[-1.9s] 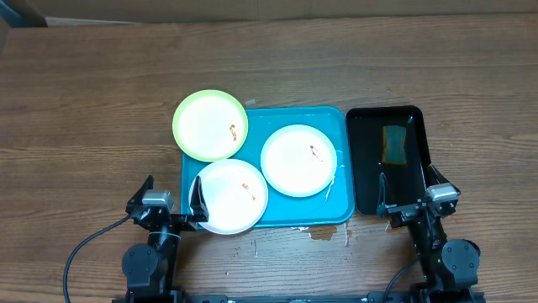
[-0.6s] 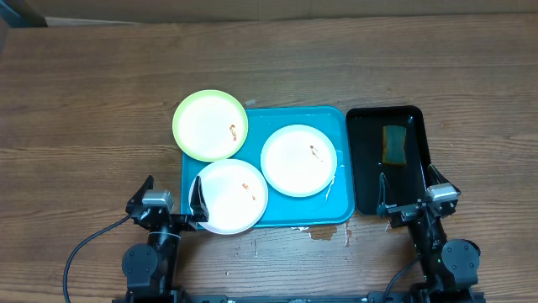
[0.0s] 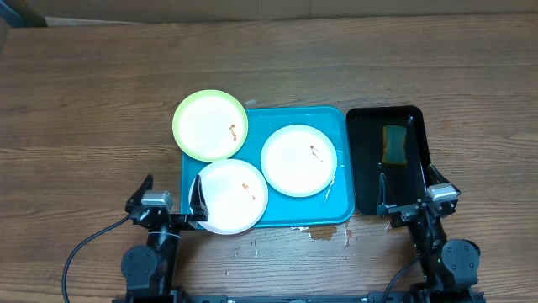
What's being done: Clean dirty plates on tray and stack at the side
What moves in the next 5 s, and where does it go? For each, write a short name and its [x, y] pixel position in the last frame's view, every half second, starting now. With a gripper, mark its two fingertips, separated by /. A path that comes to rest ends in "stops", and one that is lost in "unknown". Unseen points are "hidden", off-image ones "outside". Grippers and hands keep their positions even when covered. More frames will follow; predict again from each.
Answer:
white plate: [298, 161] [298, 161] [298, 161] [298, 161] [298, 161] [298, 161] [300, 161] [304, 158] [302, 148] stops
robot's left gripper: [153, 175]/[197, 176] [154, 173]/[200, 178] [167, 149]/[209, 145] [226, 143]/[229, 140] [254, 154]/[269, 151] [260, 154]/[277, 155] [259, 158]/[274, 159] [270, 151]/[270, 151] [257, 140]/[267, 141] [258, 150]/[266, 150] [262, 149]/[269, 150]

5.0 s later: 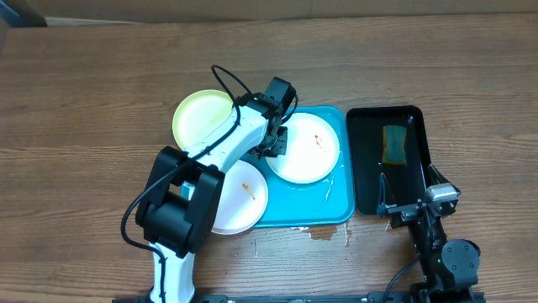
robot's right gripper: [381, 176]/[427, 167] [377, 180]/[420, 171] [408, 154]/[460, 154] [391, 145]/[427, 145] [389, 149]/[418, 150] [388, 144]/[413, 147] [389, 148]/[398, 150] [383, 148]/[414, 152] [388, 161]/[400, 163] [373, 150]/[408, 153] [376, 141]/[404, 144]

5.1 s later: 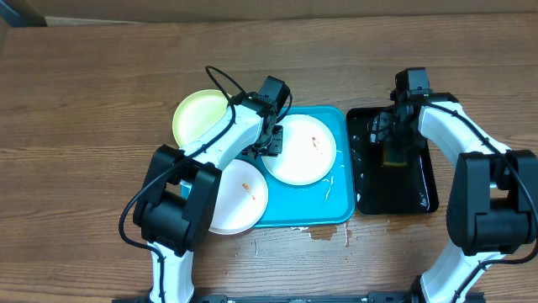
green and yellow sponge: [395, 146] [394, 147] [393, 153] [395, 151] [390, 146] [367, 143] [344, 137] [331, 137] [328, 141] stops
robot's right gripper: [376, 137]/[404, 140] [374, 138]/[406, 141] [391, 160]/[391, 160] [395, 154]/[395, 154] [389, 149]/[389, 149] [372, 145]/[372, 145] [341, 136]/[342, 136] [332, 139]/[332, 139] [329, 142]/[329, 142] [327, 147]/[327, 147] [324, 149]/[324, 149]

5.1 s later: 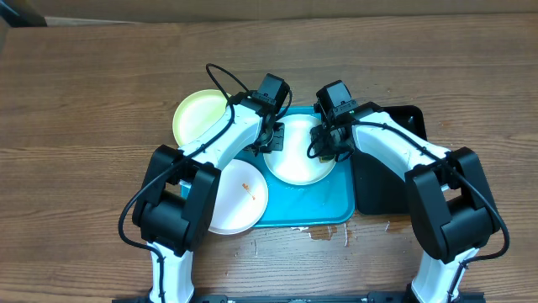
green and yellow sponge: [326, 144] [325, 144] [315, 148] [300, 154] [356, 114] [335, 128] [310, 146] [311, 144] [314, 137] stops
robot's right gripper: [324, 149]/[324, 149] [322, 149]/[322, 149] [317, 150]/[317, 150] [300, 158]/[300, 158] [356, 119]/[356, 119] [323, 134]/[324, 134] [311, 149]/[317, 147] [311, 150]/[320, 146] [316, 153]/[316, 153] [321, 132]/[321, 132] [322, 141]/[322, 141]

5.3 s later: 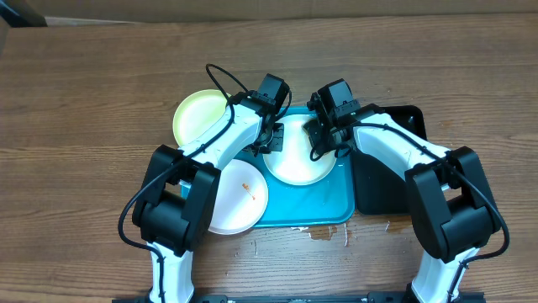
white plate: [300, 150] [300, 150] [299, 151] [299, 151] [299, 151] [298, 150] [294, 139] [294, 116] [329, 117] [364, 118] [369, 117]
green and yellow sponge: [318, 137] [346, 139] [373, 140] [392, 146] [394, 152] [394, 151] [394, 151] [394, 151] [394, 151] [394, 151] hidden
robot's left gripper: [264, 146]/[264, 146] [263, 147]/[263, 147] [263, 147]/[264, 147] [262, 146]/[265, 147] [261, 143]/[269, 144] [264, 144]/[265, 144] [257, 130]/[257, 130] [260, 105]/[260, 105] [300, 89]/[300, 89] [335, 98]/[335, 98] [350, 99]/[350, 99]
robot's right gripper: [319, 144]/[319, 144] [297, 157]/[297, 157] [366, 129]/[366, 129] [393, 151]/[393, 151] [384, 127]/[415, 133] [424, 104]/[461, 120] stops

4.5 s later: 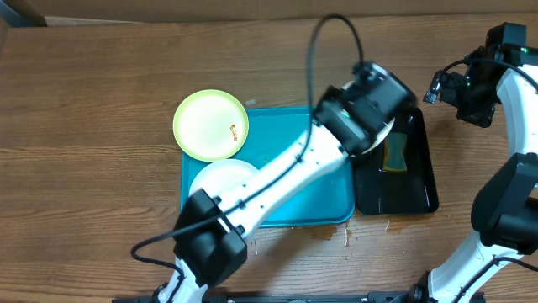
white plate: [364, 118] [369, 117] [374, 116] [378, 115] [346, 124] [240, 78] [141, 89] [125, 123] [119, 147] [122, 144] [122, 144]
robot's left gripper: [335, 98]/[335, 98] [350, 99]/[350, 99] [357, 102]/[357, 102] [356, 104]/[356, 104] [313, 97]/[313, 97] [198, 81]/[198, 81] [105, 108]/[105, 107] [63, 139]/[63, 139] [88, 169]/[88, 169] [114, 165]/[128, 152] [163, 168]/[177, 161]

